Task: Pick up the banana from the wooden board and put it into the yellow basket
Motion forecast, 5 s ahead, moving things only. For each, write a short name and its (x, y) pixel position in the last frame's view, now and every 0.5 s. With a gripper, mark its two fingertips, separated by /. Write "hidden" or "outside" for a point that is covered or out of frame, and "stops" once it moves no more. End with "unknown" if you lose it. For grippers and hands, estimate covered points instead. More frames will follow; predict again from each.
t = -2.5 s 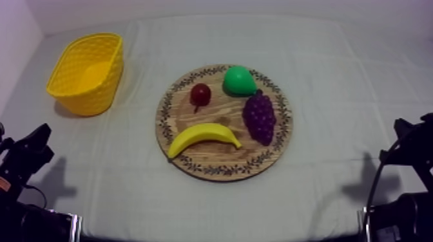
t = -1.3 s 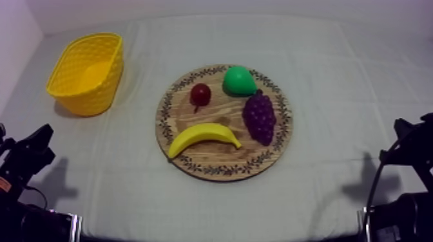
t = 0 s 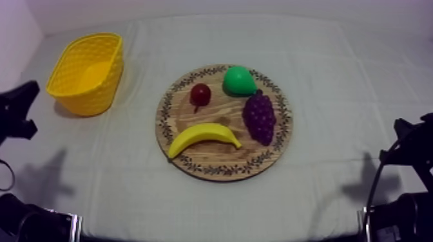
robot's left gripper: (38, 86)/(38, 86) (60, 29)/(60, 29) (126, 26)/(126, 27) (165, 77)/(165, 78) (168, 117)/(168, 118) (166, 122)/(169, 128) (154, 114)/(172, 150) (165, 117)/(182, 151) (178, 118)/(194, 148) (187, 123)/(202, 150) (193, 129)/(204, 148)

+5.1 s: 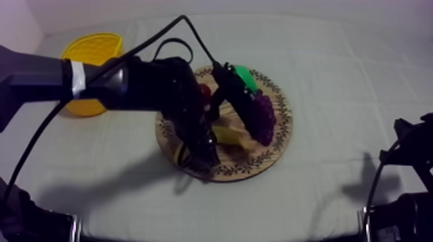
yellow banana: (208, 141) (209, 131) (181, 90) (124, 33) (88, 41) (85, 58) (87, 69) (87, 79) stops
robot's left gripper: (195, 131)/(205, 148) (198, 130)/(207, 142) (171, 79)/(181, 90) (108, 33)/(118, 40) (74, 46)/(84, 49) (73, 66)/(83, 68) (77, 73)/(88, 75) (77, 73)/(93, 76) (82, 76)/(83, 76) (68, 93)/(68, 93) (55, 112)/(55, 112)

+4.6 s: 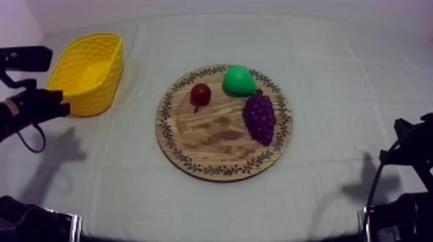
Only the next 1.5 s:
robot's left gripper: (62, 96)/(63, 96) (54, 118)/(54, 118) (51, 130)/(52, 130) (48, 133)/(48, 133)

